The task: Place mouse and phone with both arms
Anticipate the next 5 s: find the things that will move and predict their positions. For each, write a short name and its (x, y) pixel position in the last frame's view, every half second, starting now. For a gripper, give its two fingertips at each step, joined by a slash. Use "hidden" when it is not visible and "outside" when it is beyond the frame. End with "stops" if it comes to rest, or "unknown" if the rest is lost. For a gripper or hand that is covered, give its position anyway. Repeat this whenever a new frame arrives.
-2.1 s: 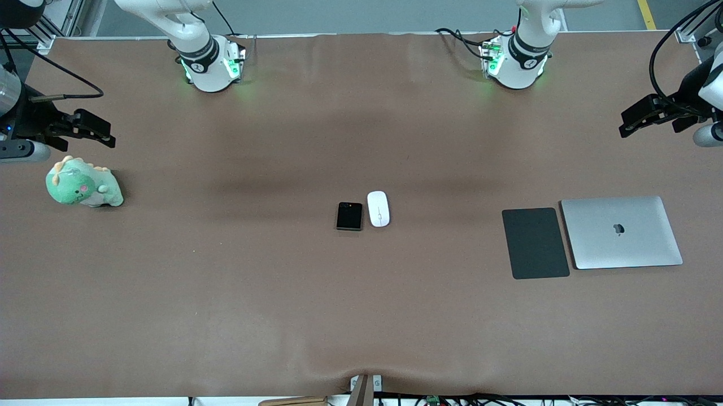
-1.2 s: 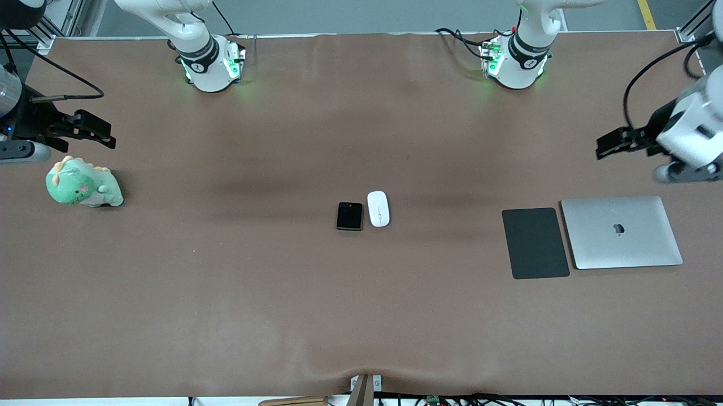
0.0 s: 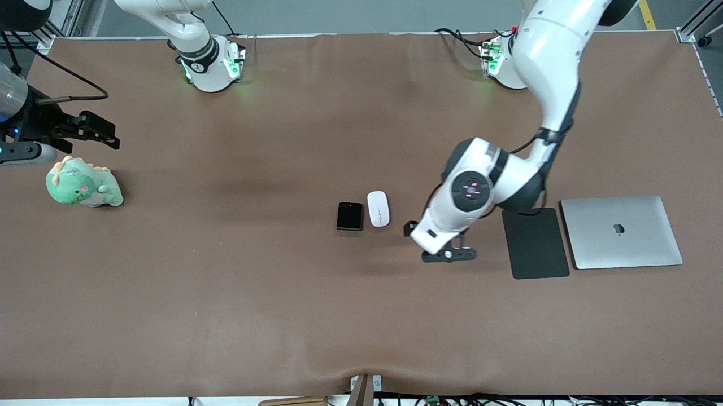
white computer mouse: (378, 209) hidden hidden hidden hidden hidden hidden hidden (526, 244) (540, 243) (538, 246)
robot's left gripper: (413, 236)/(446, 234) (380, 230)/(408, 227) (368, 223)/(392, 219) (364, 219)/(387, 216) (365, 214)/(387, 211) (369, 212)/(387, 209) (384, 221)/(403, 218) (451, 249)/(472, 247) (529, 250)/(550, 249) stops
robot's right gripper: (74, 149)/(117, 145) (77, 151)/(120, 147) (78, 153)/(121, 148) (123, 173)/(164, 168) (183, 207)/(220, 201) (218, 220)/(251, 216) (255, 223)/(287, 220) (290, 224)/(320, 221) (312, 225)/(342, 223) (330, 220)/(359, 221) (333, 222)/(362, 223)

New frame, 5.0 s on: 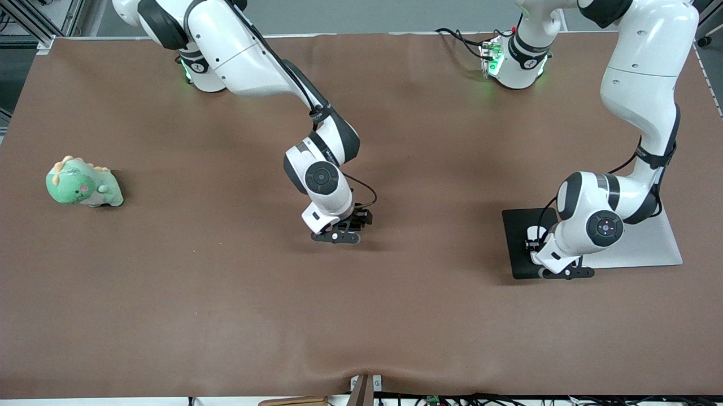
small black phone: (349, 217) (349, 217) (348, 219) (312, 224) (237, 227) (171, 230) (140, 232) (132, 231) (137, 228) stops
robot's left gripper: (528, 249)/(547, 248) (525, 252)/(553, 251) (560, 245)/(598, 242) (603, 194)/(650, 188) (618, 134)/(670, 128) (602, 123)/(651, 120) (604, 121)/(653, 118) (608, 123)/(657, 119) (607, 130)/(655, 126) stops
robot's right gripper: (333, 222)/(362, 223) (333, 222)/(361, 224) (336, 223)/(360, 226) (311, 231)/(336, 234) (218, 248)/(246, 244) (157, 239)/(184, 236) (125, 240)/(150, 240) (116, 236)/(140, 236) (120, 231)/(148, 231) (113, 237)/(145, 235) (112, 213)/(147, 212)

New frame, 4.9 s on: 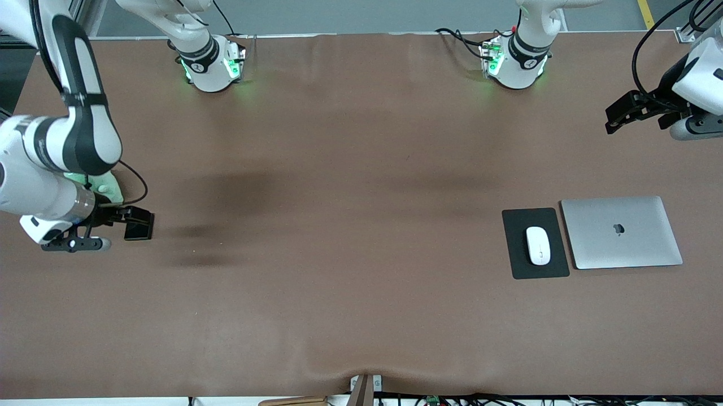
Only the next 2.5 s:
robot's right gripper: (113, 221)/(147, 220) (95, 179)/(133, 177) (64, 152)/(107, 150) (46, 150)/(90, 149) stops

